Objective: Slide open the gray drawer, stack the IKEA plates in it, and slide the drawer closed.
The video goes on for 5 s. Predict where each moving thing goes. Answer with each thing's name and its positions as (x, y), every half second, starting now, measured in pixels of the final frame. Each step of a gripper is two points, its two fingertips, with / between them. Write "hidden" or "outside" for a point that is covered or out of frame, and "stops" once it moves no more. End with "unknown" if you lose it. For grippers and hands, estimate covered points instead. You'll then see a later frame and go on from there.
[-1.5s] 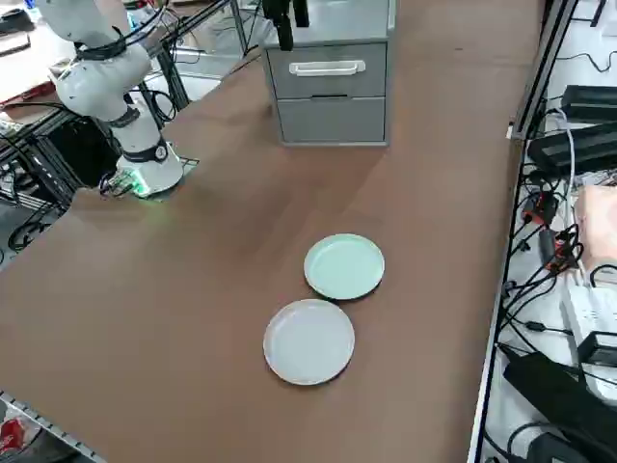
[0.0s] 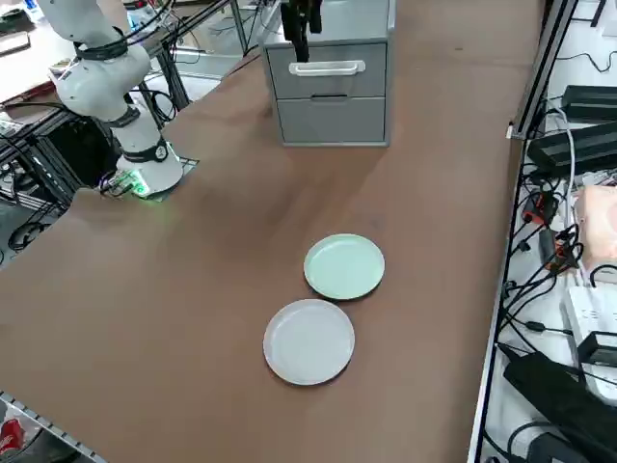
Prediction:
gray drawer with white handle: (328, 70) (328, 70) (328, 70) (328, 70) (328, 70) (328, 70) (328, 71) (328, 71) (328, 71) (325, 77) (322, 84)
gripper: (303, 60)/(317, 31) (319, 80)/(329, 49) (326, 79)/(331, 49) (326, 90)/(329, 59) (328, 92)/(330, 63) (331, 93)/(333, 63) (331, 91)/(332, 62) (331, 96)/(333, 68) (332, 100)/(332, 71) (330, 113)/(329, 83) (323, 129)/(323, 98)

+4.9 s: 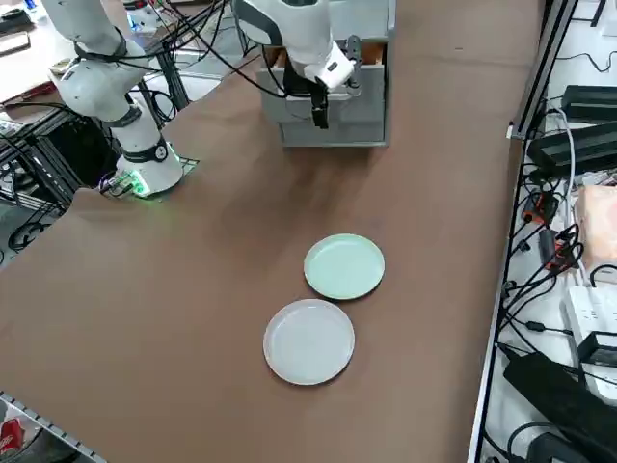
gray drawer with white handle: (323, 83) (320, 88) (318, 92) stops
mint green plate: (344, 266) (344, 266) (344, 266) (344, 266) (344, 266) (344, 266) (344, 266) (344, 266) (344, 266) (344, 266) (346, 240)
gripper: (324, 127)/(324, 96) (318, 140)/(316, 108) (313, 149)/(312, 117) (310, 146)/(311, 110) (292, 192)/(306, 157) (295, 233)/(319, 206) (289, 277)/(315, 254) (291, 281)/(316, 262) (295, 287)/(318, 271) (298, 291)/(317, 278) (312, 285)/(312, 285)

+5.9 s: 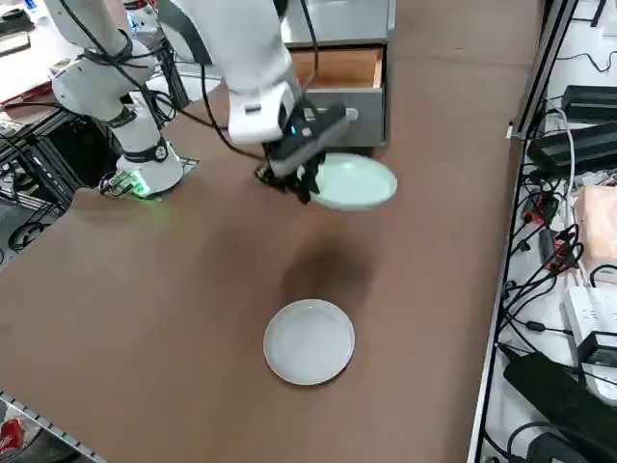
mint green plate: (350, 180) (341, 105) (330, 51) (318, 56) (315, 68) (315, 82) (315, 89) stops
gripper: (309, 199)/(309, 199) (291, 101)/(291, 101) (304, 59)/(304, 59) (302, 63)/(302, 63) (300, 70)/(300, 70) (308, 76)/(311, 72) (305, 73)/(317, 56) (273, 112)/(295, 93) (243, 229)/(278, 203) (237, 315)/(275, 289) (235, 358)/(271, 337)

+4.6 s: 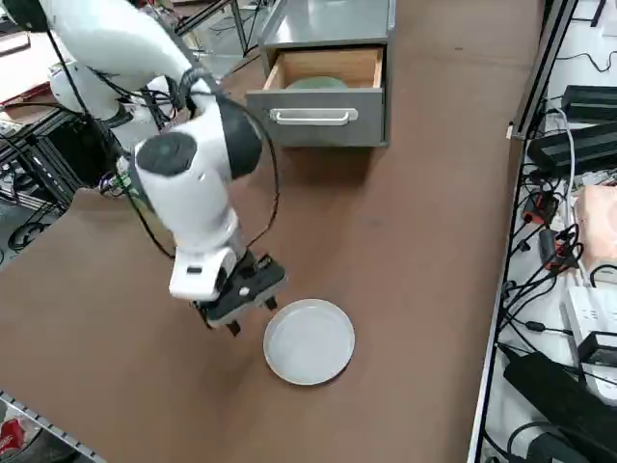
white plate: (308, 341) (308, 341) (308, 341) (308, 341) (308, 341) (303, 320) (298, 298) (294, 248) (293, 169) (292, 90) (300, 56)
gripper: (235, 330)/(273, 305) (238, 361)/(273, 341) (245, 367)/(278, 350) (248, 368)/(275, 354) (251, 367)/(275, 355) (260, 364)/(268, 360) (261, 345)/(261, 345) (252, 244)/(252, 243) (257, 103)/(257, 102) (270, 59)/(270, 59) (292, 62)/(293, 62)

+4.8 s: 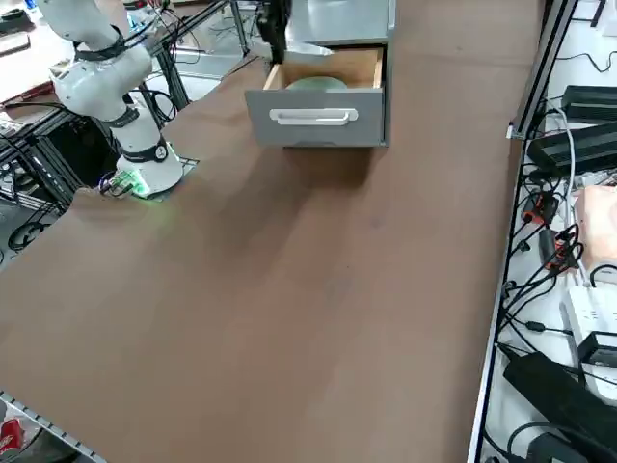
gray drawer with white handle: (316, 95) (316, 95) (316, 95) (316, 95) (316, 95) (316, 95) (316, 95) (316, 95) (317, 94) (320, 88) (323, 79)
white plate: (291, 50) (308, 62) (319, 70) (324, 75) (323, 79) (320, 84) (317, 88) (317, 88) hidden hidden hidden
gripper: (281, 58)/(281, 57) (301, 66)/(301, 66) (309, 72)/(309, 72) (314, 74)/(315, 74) (313, 77)/(319, 69) (307, 60)/(321, 40) (290, 102)/(296, 88) (301, 131)/(301, 130) (309, 131)/(309, 131) (320, 114)/(320, 114) (324, 97)/(324, 97)

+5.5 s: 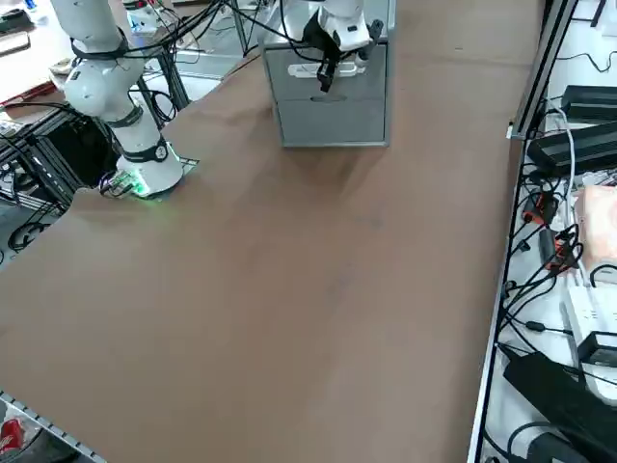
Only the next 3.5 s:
gripper: (326, 86)/(326, 86) (329, 85)/(329, 85) (331, 84)/(331, 84) (333, 83)/(333, 83) (343, 93)/(343, 93) (344, 92)/(344, 91) (326, 75)/(334, 64) (311, 57)/(330, 35)

